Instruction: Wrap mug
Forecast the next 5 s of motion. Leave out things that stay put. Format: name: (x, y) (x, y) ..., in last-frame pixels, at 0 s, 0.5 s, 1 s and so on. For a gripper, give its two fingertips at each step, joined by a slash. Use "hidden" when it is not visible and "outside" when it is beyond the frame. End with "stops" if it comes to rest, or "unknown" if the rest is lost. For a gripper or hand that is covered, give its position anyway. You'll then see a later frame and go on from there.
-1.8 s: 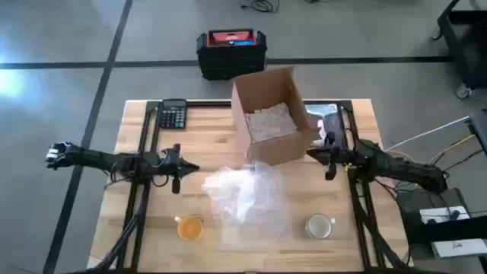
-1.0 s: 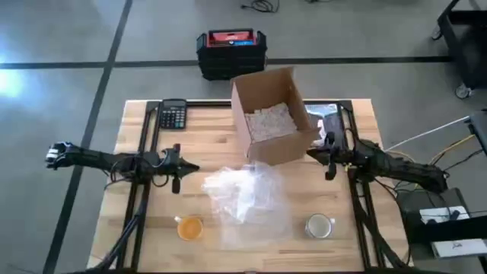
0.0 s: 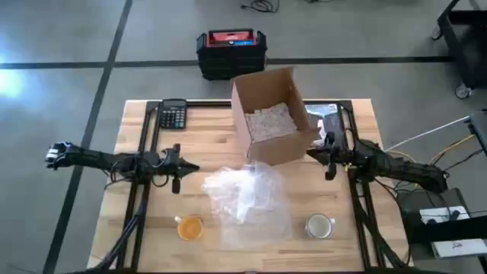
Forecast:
left gripper: (199, 168)/(199, 167) (199, 168)/(199, 167) (200, 167)/(200, 166) (199, 162)/(199, 161) (197, 158)/(197, 156) (195, 155)/(195, 154) (203, 156)/(203, 154) (215, 174)/(217, 164) (221, 175)/(223, 166) (228, 176)/(229, 170) (231, 171)/(231, 170)
right gripper: (307, 153)/(307, 151) (307, 153)/(307, 151) (306, 153)/(306, 151) (306, 150)/(306, 149) (307, 148)/(307, 146) (307, 148)/(307, 146) (314, 153)/(314, 151) (305, 158)/(305, 157) (303, 161)/(303, 159) stops

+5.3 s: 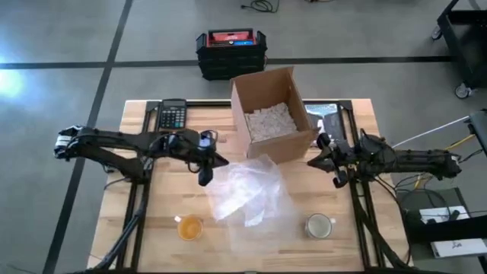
left gripper: (228, 164)/(228, 162) (223, 158)/(223, 156) (222, 163)/(222, 162) (222, 168)/(223, 166) (223, 167)/(224, 166) (223, 167)/(224, 165) (219, 169)/(220, 167) (211, 174)/(212, 173) (209, 178)/(210, 175) (209, 183)/(212, 177) (208, 192)/(212, 182)
right gripper: (307, 164)/(307, 162) (291, 182)/(290, 179) (282, 193)/(280, 188) (280, 194)/(277, 189) (271, 199)/(269, 194) (263, 204)/(260, 199) (266, 205)/(264, 201) (285, 196)/(283, 193) (286, 200)/(283, 195) (281, 214)/(277, 207) (290, 199)/(286, 190)

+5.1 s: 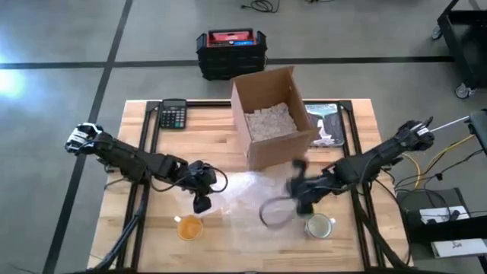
left gripper: (208, 194)/(212, 183) (207, 198)/(213, 187) (207, 203)/(213, 191) (207, 205)/(213, 195) (208, 203)/(213, 199) (210, 203)/(214, 200) (212, 203)/(214, 200) (213, 202)/(215, 200) (213, 209)/(215, 207) (208, 205)/(211, 201) (210, 206)/(213, 200)
right gripper: (291, 196)/(288, 187) (294, 187)/(293, 181) (297, 179)/(297, 174) (295, 183)/(295, 180) (286, 207)/(284, 202) (289, 201)/(287, 197) (291, 195)/(290, 191) (294, 189)/(293, 186) (305, 193)/(303, 190) (308, 196)/(307, 194) (305, 199)/(304, 195)

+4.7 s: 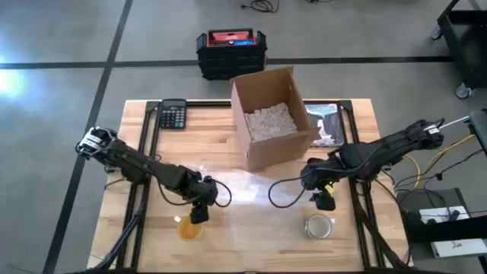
white mug: (320, 226) (320, 226) (320, 226) (320, 226) (320, 226) (318, 229) (283, 211) (258, 196) stops
left gripper: (205, 203)/(208, 198) (212, 207)/(216, 201) (219, 211)/(223, 204) (220, 214)/(223, 208) (220, 215)/(223, 209) (222, 217)/(224, 213) (224, 219)/(226, 216) (224, 219)/(227, 216) (226, 220)/(228, 217) (226, 220)/(228, 217) (231, 221)/(233, 219)
right gripper: (310, 200)/(310, 198) (301, 197)/(300, 193) (292, 195)/(290, 188) (306, 205)/(301, 197) (314, 217)/(308, 210) (313, 225)/(308, 220) (281, 211)/(278, 207) (256, 199)/(254, 193) (270, 195)/(267, 186) (308, 215)/(303, 207) (310, 221)/(304, 214)

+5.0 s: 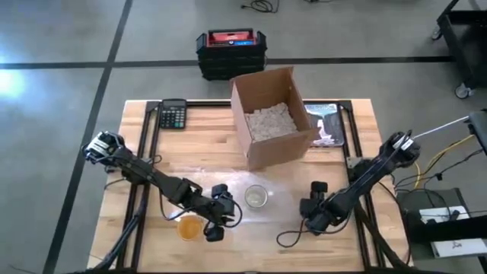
bubble wrap sheet: (247, 200) (245, 200) (231, 199) (231, 199) (230, 199) (229, 199) (224, 202) stops
left gripper: (231, 221)/(233, 219) (233, 221)/(234, 218) (238, 212)/(240, 209) (243, 211)/(245, 206) (247, 210)/(250, 203) (251, 209)/(254, 200) stops
right gripper: (310, 221)/(304, 214) (306, 216)/(304, 213) (259, 193)/(259, 190) (262, 191)/(261, 188) (265, 190)/(264, 187) (267, 186)/(266, 183) (250, 203)/(250, 200) (251, 205)/(250, 199) (267, 192)/(266, 186) (261, 190)/(260, 186) (254, 200)/(253, 196)

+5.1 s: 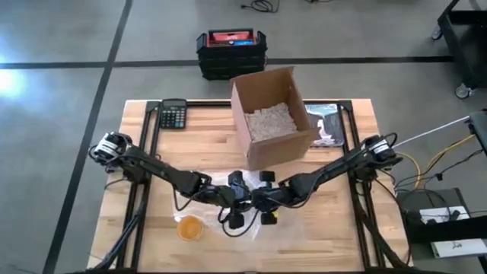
left gripper: (250, 205)/(252, 198) (253, 205)/(254, 199) (254, 205)/(256, 199) (252, 207)/(254, 200) (252, 205)/(254, 198) (252, 205)/(254, 198) (238, 199)/(240, 191) (197, 195)/(199, 185) (188, 206)/(194, 195) (188, 209)/(193, 200) (191, 205)/(193, 201)
right gripper: (253, 202)/(252, 199) (263, 204)/(261, 197) (259, 194)/(258, 188) (254, 198)/(254, 194) (254, 205)/(253, 201) (256, 204)/(255, 200) stops

